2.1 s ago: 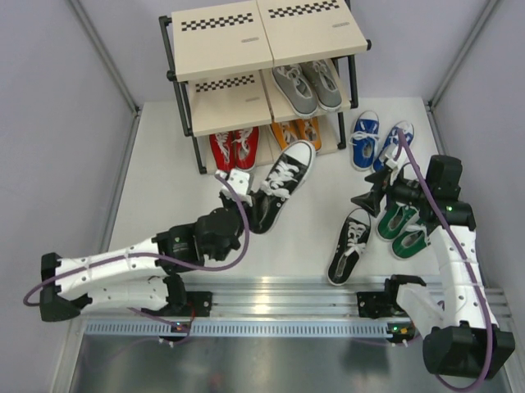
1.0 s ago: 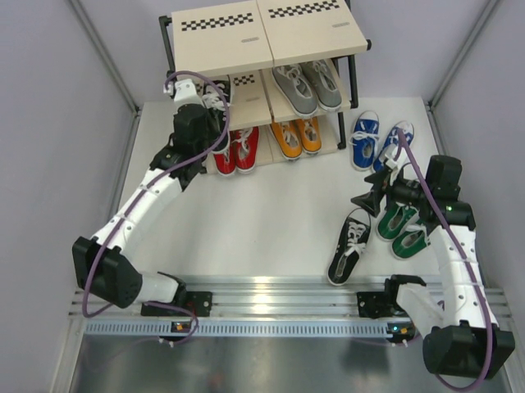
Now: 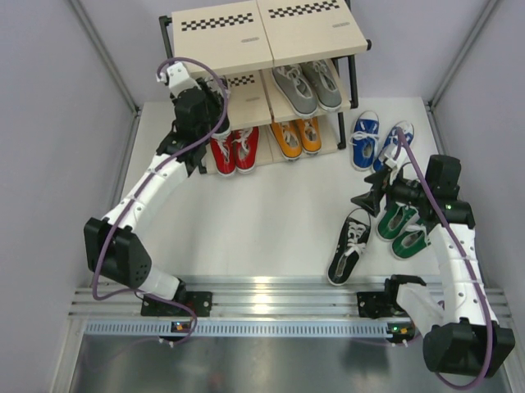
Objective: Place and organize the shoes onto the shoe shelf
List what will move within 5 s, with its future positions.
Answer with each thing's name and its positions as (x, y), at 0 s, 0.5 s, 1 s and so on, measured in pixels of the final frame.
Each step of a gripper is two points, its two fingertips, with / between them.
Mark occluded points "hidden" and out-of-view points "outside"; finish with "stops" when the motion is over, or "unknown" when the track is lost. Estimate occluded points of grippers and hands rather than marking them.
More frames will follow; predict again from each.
black sneaker: (349, 246) (349, 246) (349, 246) (349, 246) (349, 246) (348, 246) (342, 247) (325, 252) (311, 258) (310, 264) (310, 267)
robot's left gripper: (199, 99)/(211, 93) (198, 98)/(211, 93) (193, 175)/(213, 178) (189, 197)/(211, 202) (189, 198)/(212, 203) (192, 199)/(214, 206) (214, 206)/(232, 215) (251, 223)/(262, 222) (292, 241)/(307, 238) (316, 241)/(327, 236) (316, 238)/(321, 236)
robot's right gripper: (352, 198)/(365, 179) (353, 197)/(366, 179) (359, 204)/(372, 184) (357, 243)/(365, 221) (357, 255)/(358, 226) (353, 252)/(347, 234) (345, 248)/(344, 246) (327, 247)/(325, 245) (315, 258)/(313, 256) (314, 263)/(312, 261) (316, 265)/(314, 263)

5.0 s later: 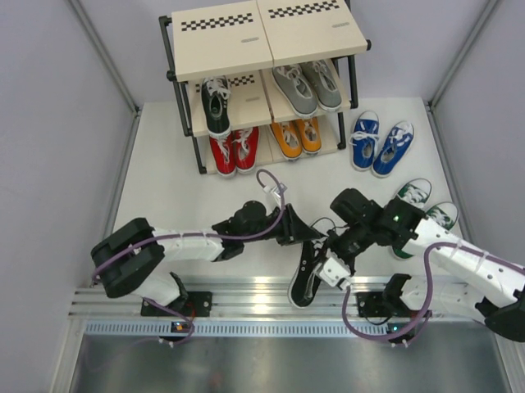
black sneaker: (310, 267) (296, 250) (285, 237) (282, 232) (281, 229) (279, 226) (283, 209) (290, 184) (275, 145) (257, 112) (252, 103)
robot's left gripper: (315, 237)/(319, 236) (278, 228)/(282, 225) (265, 218)/(267, 214) (262, 217)/(264, 212) (259, 216)/(261, 211) (258, 215)/(260, 210) (253, 219)/(260, 209) (219, 201)/(237, 197) (171, 197)/(199, 199) (168, 204)/(193, 207) (170, 205)/(196, 209)
robot's right gripper: (316, 264)/(314, 262) (326, 258)/(319, 233) (322, 271)/(311, 253) (317, 270)/(307, 254) (309, 262)/(303, 253) (307, 255)/(307, 254) (315, 234)/(315, 233) (316, 211)/(315, 210) (291, 162)/(291, 161) (258, 130)/(258, 128) (252, 118)/(252, 116)

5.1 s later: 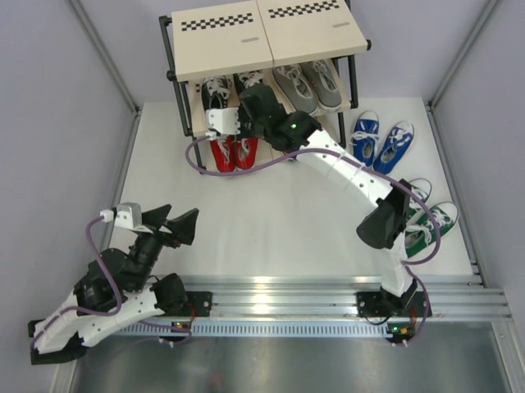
robot's left gripper: (170, 205)/(196, 209) (170, 205)/(196, 209) (171, 205)/(197, 209) (172, 205)/(197, 210) (172, 205)/(197, 210) (172, 205)/(198, 210) (172, 205)/(198, 210) (172, 205)/(198, 210) (172, 205)/(199, 211) (175, 205)/(202, 212) (180, 205)/(207, 213)
robot's right gripper: (251, 115)/(251, 114) (245, 114)/(245, 112) (242, 110)/(242, 106) (242, 113)/(242, 111) (243, 118)/(243, 116) (239, 121)/(239, 118) (237, 125)/(237, 113) (253, 139)/(255, 108) (361, 164)/(381, 141) (418, 220)/(443, 211) (417, 235)/(439, 228)

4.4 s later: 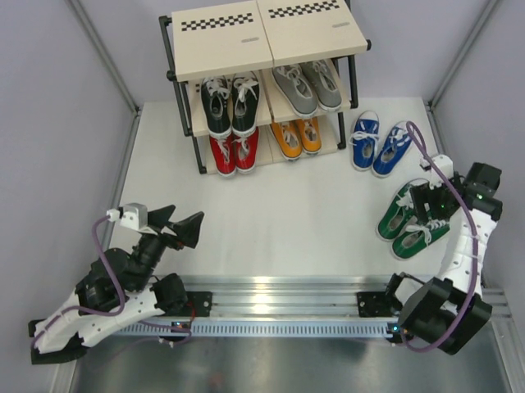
green sneaker: (424, 230) (423, 230) (427, 227) (431, 214) (389, 200) (321, 209) (311, 213) (301, 217) (289, 222) stops
robot's left gripper: (174, 205)/(201, 212) (180, 205)/(207, 213) (181, 206)/(209, 214) (184, 206)/(211, 216) (220, 211)/(242, 222) (274, 219)/(291, 217) (268, 211)/(280, 203) (263, 208)/(266, 206) (251, 213)/(254, 212) stops
robot's right gripper: (415, 212)/(440, 203) (417, 236)/(439, 228) (422, 234)/(424, 234) (447, 213)/(448, 213) (399, 185)/(400, 184) (324, 198)/(324, 197) (318, 203)/(318, 201) (318, 215)/(319, 199) (326, 228)/(331, 194) (321, 234)/(322, 207) (318, 236)/(319, 210)

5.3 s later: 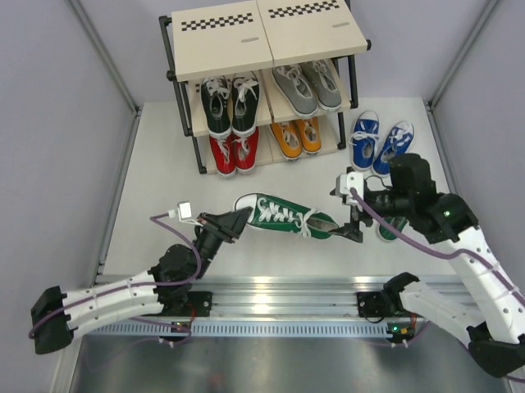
green sneaker: (285, 215) (286, 215) (287, 214) (286, 211) (285, 207) (287, 202) (290, 201) (295, 200) (294, 201) (286, 201) (286, 204)
robot's left gripper: (247, 207)/(250, 207) (248, 208)/(250, 207) (250, 206)/(253, 205) (249, 203)/(252, 203) (245, 198)/(248, 200) (249, 190)/(251, 192) (249, 190)/(251, 191) (252, 193)/(255, 194) (252, 194)/(255, 195) (240, 193)/(244, 194) (246, 194)/(250, 194)
robot's right gripper: (328, 231)/(330, 194) (327, 237)/(331, 204) (321, 232)/(323, 205) (319, 232)/(323, 202) (323, 228)/(323, 202) (320, 212)/(320, 203) (325, 209)/(325, 202) (329, 202)/(330, 195) (329, 213)/(329, 195) (329, 222)/(329, 199) (324, 217)/(327, 198)

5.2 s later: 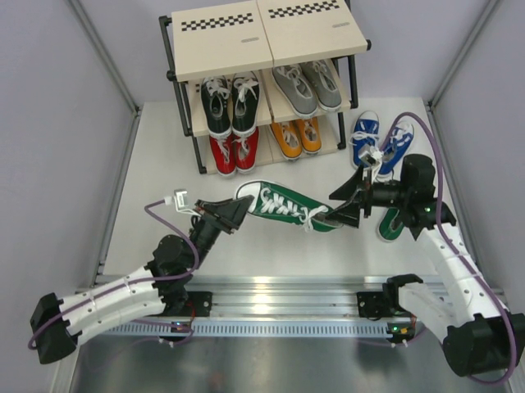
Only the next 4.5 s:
green sneaker: (288, 205) (289, 205) (293, 203) (297, 174) (305, 111) (321, 20) (326, 14) stops
robot's left gripper: (247, 194)/(251, 195) (251, 191)/(255, 192) (254, 186)/(257, 187) (239, 179)/(248, 179) (199, 183)/(220, 184) (193, 202)/(219, 207) (190, 207)/(215, 213) (189, 208)/(213, 213) (187, 208)/(211, 212) (185, 208)/(208, 212)
robot's right gripper: (325, 215)/(329, 196) (324, 220)/(324, 204) (324, 214)/(323, 210) (331, 196)/(331, 192) (338, 126)/(339, 122) (341, 23)/(345, 25) (336, 28)/(340, 32) (336, 27)/(340, 31) (338, 23)/(344, 29) (341, 14)/(354, 27)

